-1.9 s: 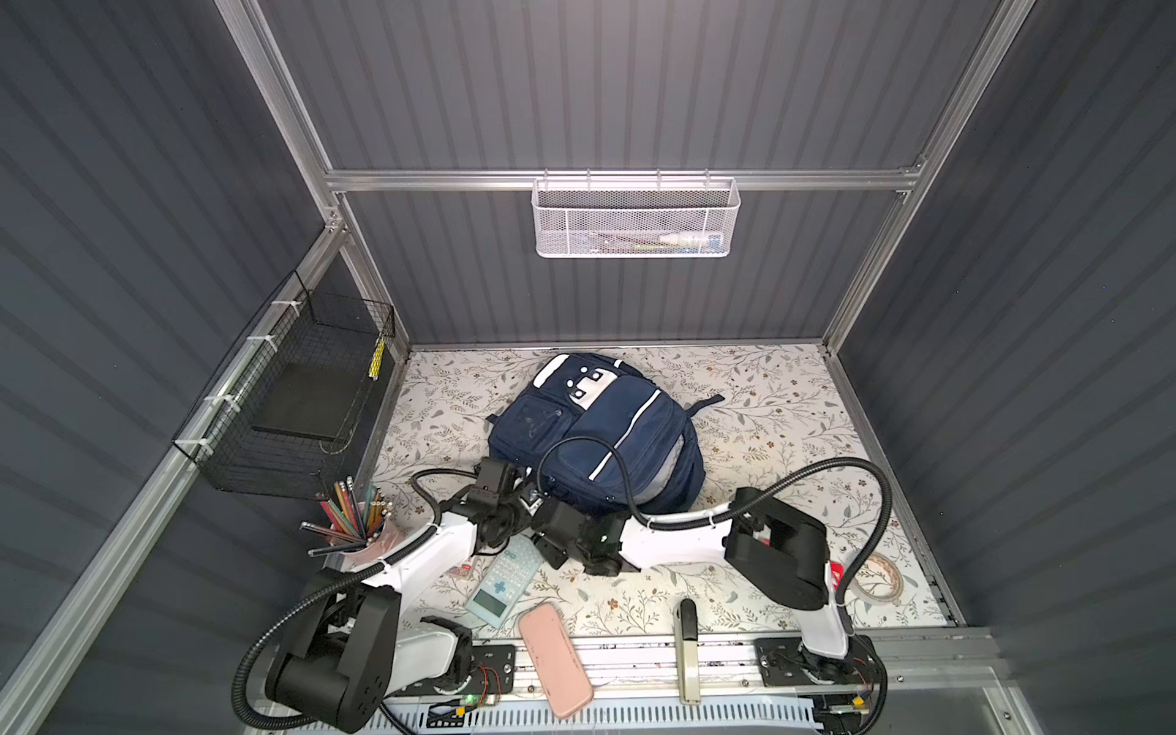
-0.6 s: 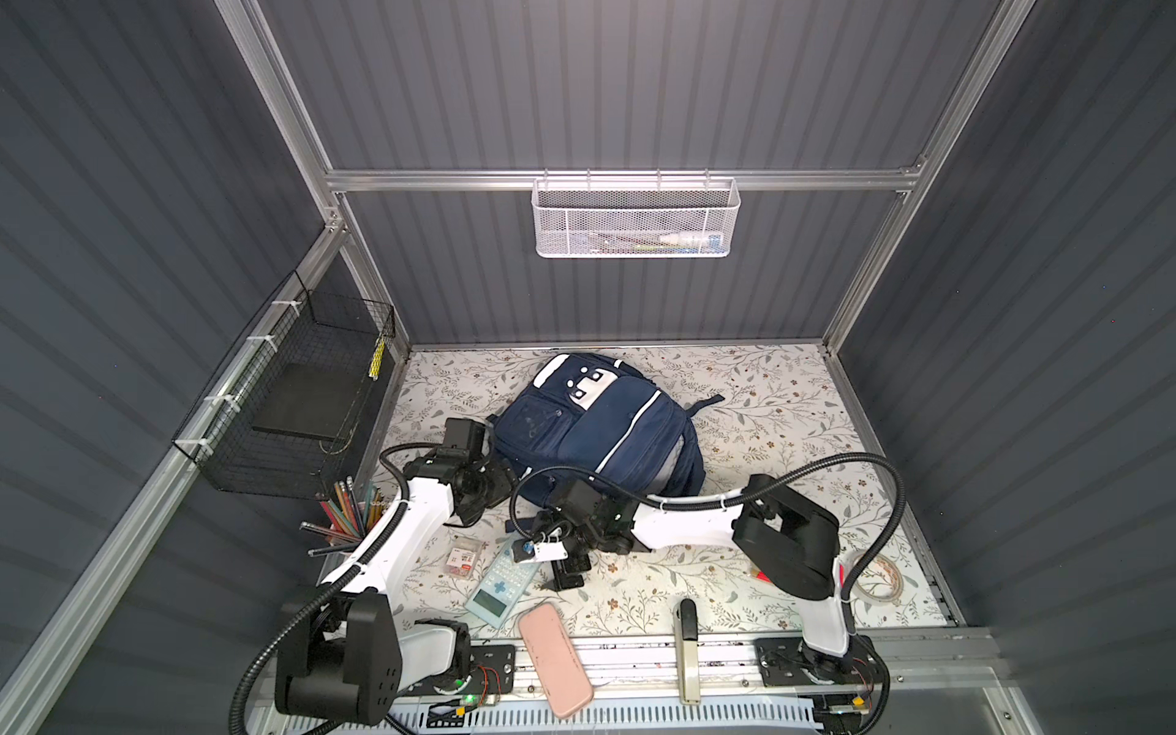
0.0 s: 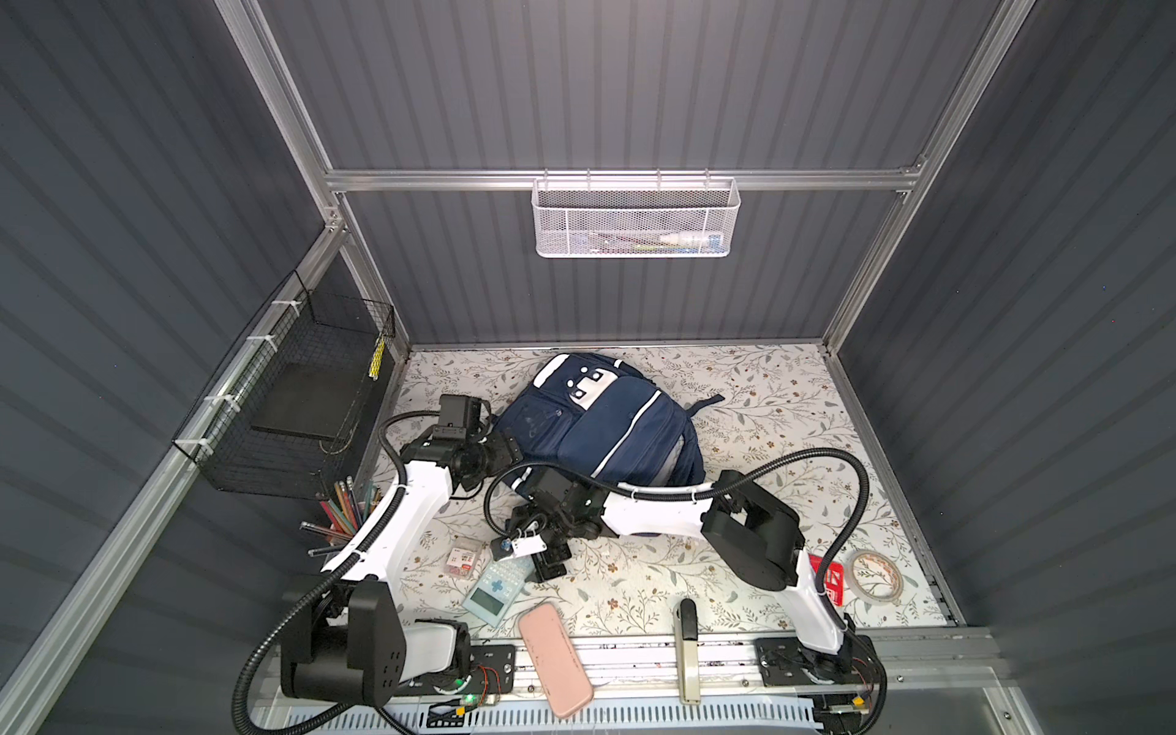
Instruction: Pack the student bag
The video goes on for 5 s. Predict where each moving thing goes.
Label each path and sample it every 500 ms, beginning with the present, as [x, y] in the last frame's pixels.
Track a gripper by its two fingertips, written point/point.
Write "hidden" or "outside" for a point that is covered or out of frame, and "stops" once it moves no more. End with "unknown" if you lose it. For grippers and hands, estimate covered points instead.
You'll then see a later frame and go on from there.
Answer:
light blue calculator: [500, 582] [494, 582] [490, 582] [492, 580] [512, 571] [544, 560] [565, 552] [585, 552] [628, 541] [670, 520] [689, 503]
robot's left gripper: [487, 469]/[521, 450] [495, 458]/[528, 440] [497, 455]/[531, 437] [500, 455]/[532, 437] [501, 454]/[533, 437] [504, 450]/[536, 432] [504, 450]/[536, 432] [510, 447]/[541, 429] [547, 444]/[585, 438] [587, 444]/[629, 462] [596, 448]/[637, 477]
robot's right gripper: [525, 581]/[509, 535] [514, 590]/[495, 546] [513, 591]/[494, 548] [515, 585]/[498, 544] [553, 579]/[545, 539] [583, 580]/[588, 534] [563, 571]/[568, 531] [582, 575]/[589, 536] [614, 556]/[628, 518] [670, 522]/[696, 496] [661, 493]/[690, 473]

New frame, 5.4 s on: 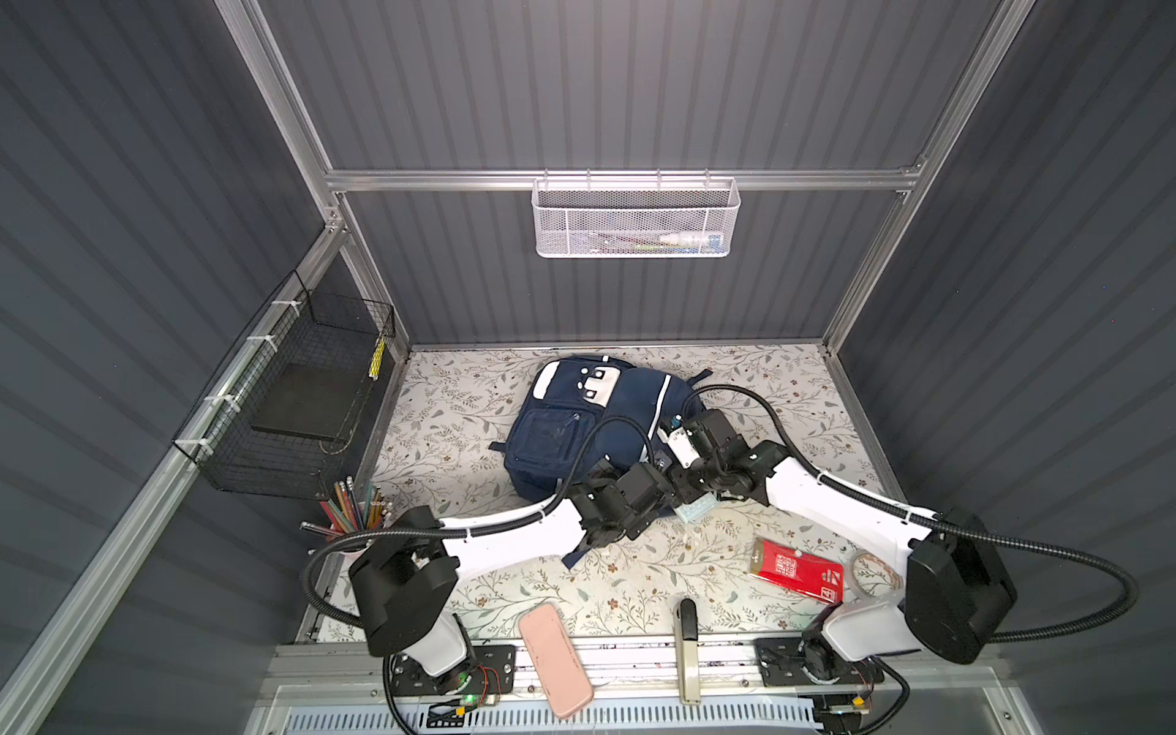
navy blue backpack: [601, 435] [603, 437] [591, 438] [575, 441] [557, 441] [559, 437] [561, 434] [564, 433] [566, 434] [573, 435] [600, 433]
light blue calculator: [682, 496] [684, 498] [667, 474] [644, 452] [619, 435] [616, 436] [613, 437] hidden hidden hidden hidden
robot's left gripper: [606, 468]/[638, 503] [625, 469]/[625, 469] [610, 449]/[611, 450] [612, 452]/[613, 453] [578, 439]/[621, 449] [480, 486]/[522, 466] [507, 452]/[547, 441] [513, 437]/[553, 428] [514, 440]/[553, 432] [515, 441]/[553, 432] [539, 430]/[572, 423]
robot's right gripper: [658, 485]/[688, 467] [660, 488]/[691, 471] [644, 453]/[677, 446] [613, 422]/[645, 427] [592, 405]/[620, 416] [589, 420]/[616, 430] [579, 412]/[610, 418] [602, 417]/[638, 420] [627, 423]/[661, 423] [659, 425]/[665, 425] [679, 468]/[680, 468]

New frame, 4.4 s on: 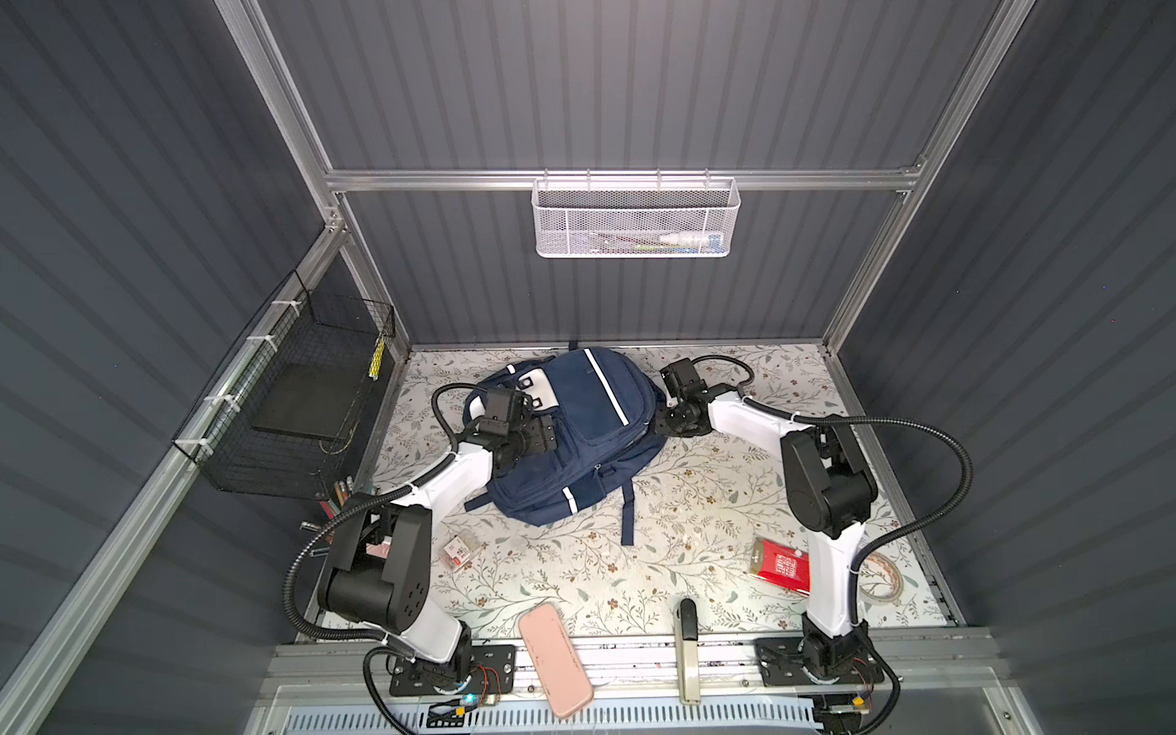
navy blue backpack: [570, 435] [596, 433] [612, 432] stops
robot's left gripper: [515, 441]/[554, 432] [533, 432]/[567, 425] [549, 428]/[587, 420] [536, 421]/[579, 418] [604, 436]/[646, 460] [642, 454]/[672, 486] [578, 433]/[617, 438] [547, 481]/[577, 462] [567, 467]/[578, 455] [576, 457]/[577, 456] [577, 457]/[578, 456]
robot's right gripper: [655, 425]/[669, 426] [677, 458]/[678, 458] [663, 507]/[689, 506] [669, 492]/[708, 489] [713, 442]/[752, 451] [704, 432]/[731, 444] [685, 472]/[723, 473] [637, 496]/[674, 488] [602, 517]/[634, 504] [575, 495]/[591, 490] [566, 488]/[583, 485]

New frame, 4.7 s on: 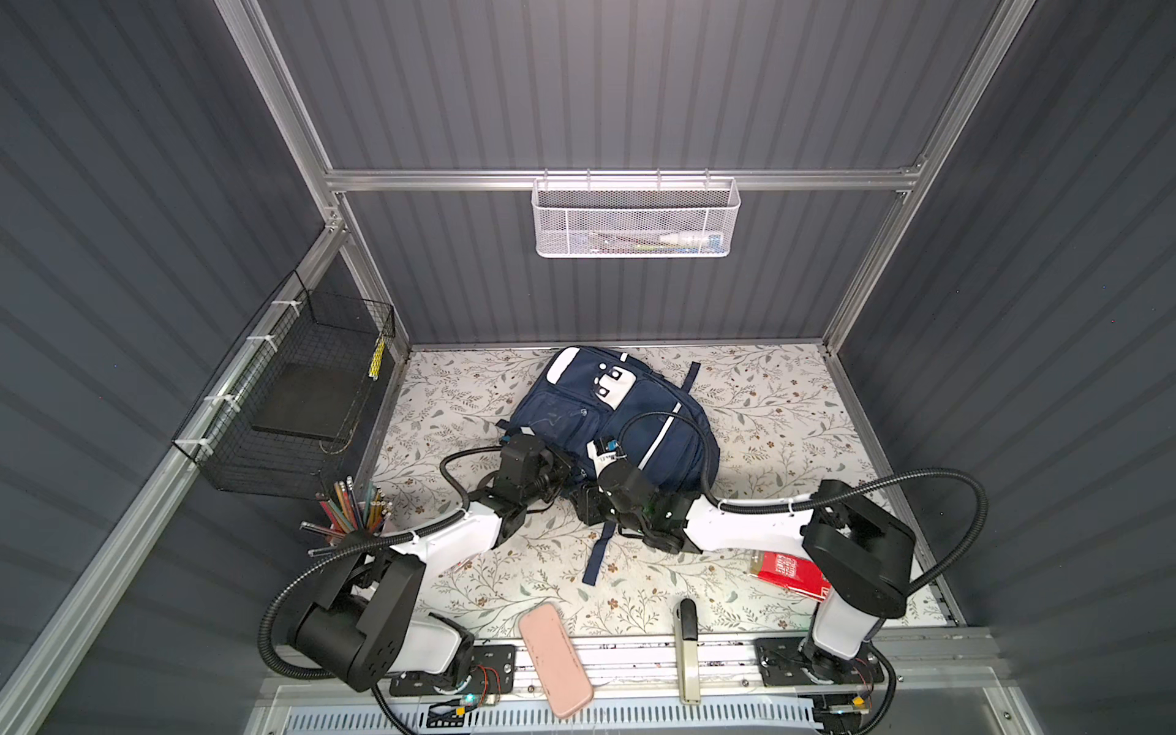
robot's left gripper: [577, 457]/[577, 456] [576, 458]/[577, 457] [573, 462]/[574, 461] [570, 463]/[570, 463] [570, 464]/[571, 463] [571, 463]/[571, 462] [572, 464]/[573, 463] [567, 467]/[567, 466] [565, 462]/[567, 459] [538, 461]/[558, 430] [561, 474]/[562, 474]
robot's right gripper: [568, 491]/[586, 486] [568, 480]/[575, 479] [593, 491]/[593, 491] [592, 505]/[602, 501] [563, 492]/[579, 486] [570, 486]/[574, 485] [595, 495]/[596, 495] [650, 510]/[651, 509] [678, 496]/[679, 496] [583, 499]/[584, 499] [565, 504]/[566, 504]

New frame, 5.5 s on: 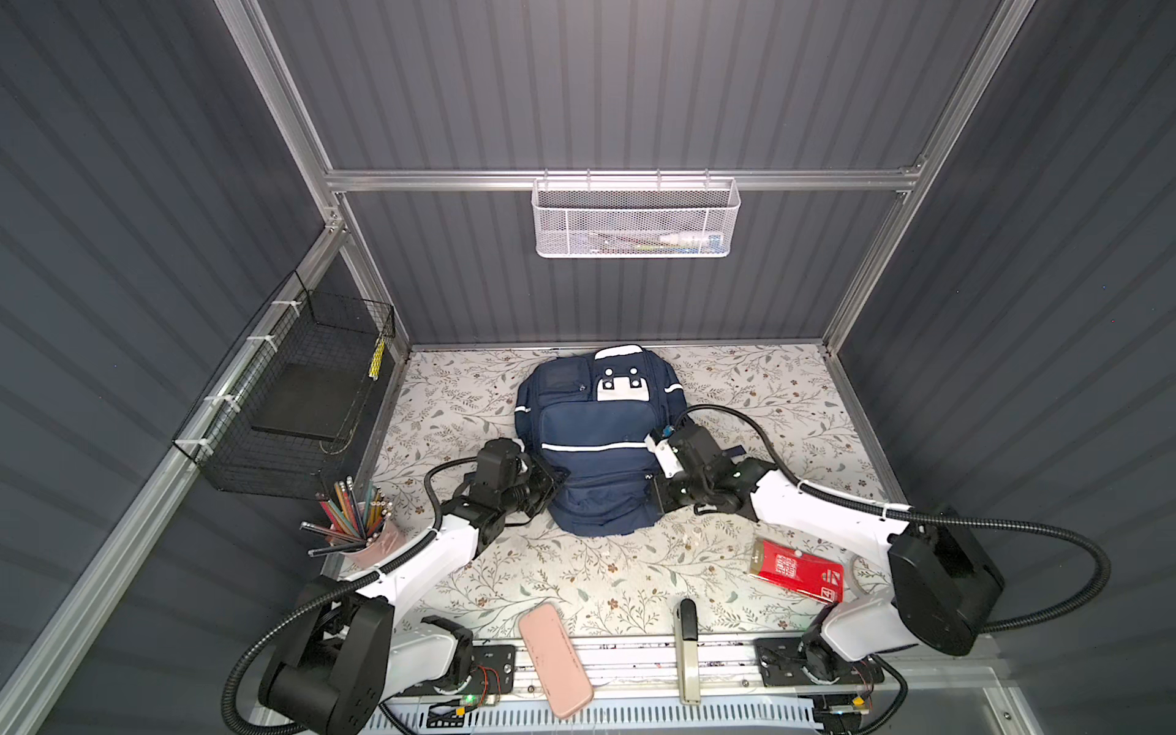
robot's left gripper: [564, 473]/[565, 471] [557, 467]/[558, 465] [537, 466]/[556, 432] [586, 473]/[587, 471] [585, 471]/[586, 470] [571, 468]/[572, 467] [558, 469]/[571, 451] [548, 469]/[560, 450] [567, 478]/[577, 463] [577, 475]/[588, 469] [583, 492]/[595, 484]
robot's right gripper: [648, 490]/[649, 489] [666, 464]/[667, 463] [633, 493]/[634, 493] [606, 502]/[607, 502] [667, 468]/[668, 468] [684, 468]/[708, 464] [638, 435]/[668, 429] [618, 454]/[624, 453] [610, 446]/[610, 446] stops

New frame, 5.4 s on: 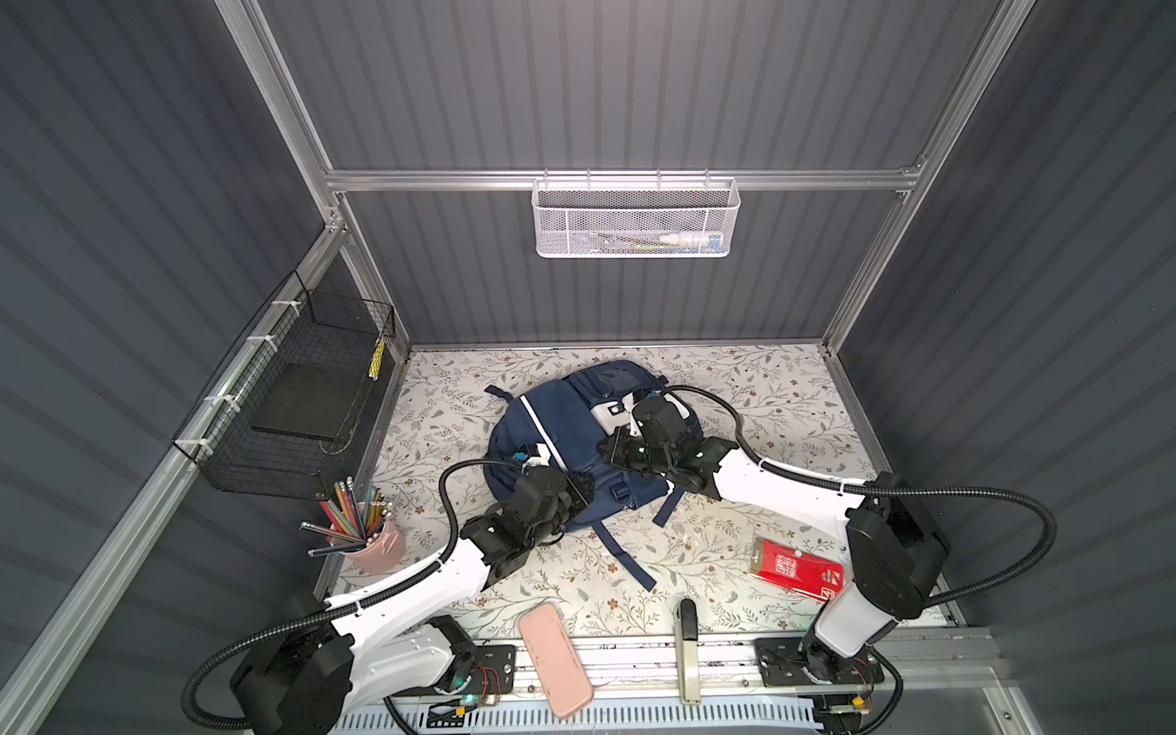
robot's left gripper: [581, 483]/[591, 476] [571, 474]/[584, 465] [580, 471]/[587, 466] [576, 473]/[582, 469] [586, 474]/[592, 470] [579, 480]/[580, 479] [579, 477]/[580, 477] [559, 477]/[560, 477] [567, 475]/[568, 474] [608, 494]/[609, 494] [612, 493]/[613, 493]
robot's right gripper: [597, 447]/[597, 447] [595, 448]/[596, 448] [599, 448]/[599, 448] [600, 446]/[600, 446] [600, 447]/[601, 448] [602, 447]/[602, 448] [600, 449]/[600, 449] [616, 450]/[617, 451] [632, 449]/[633, 450] [646, 433]/[669, 437] [640, 485]/[660, 454]

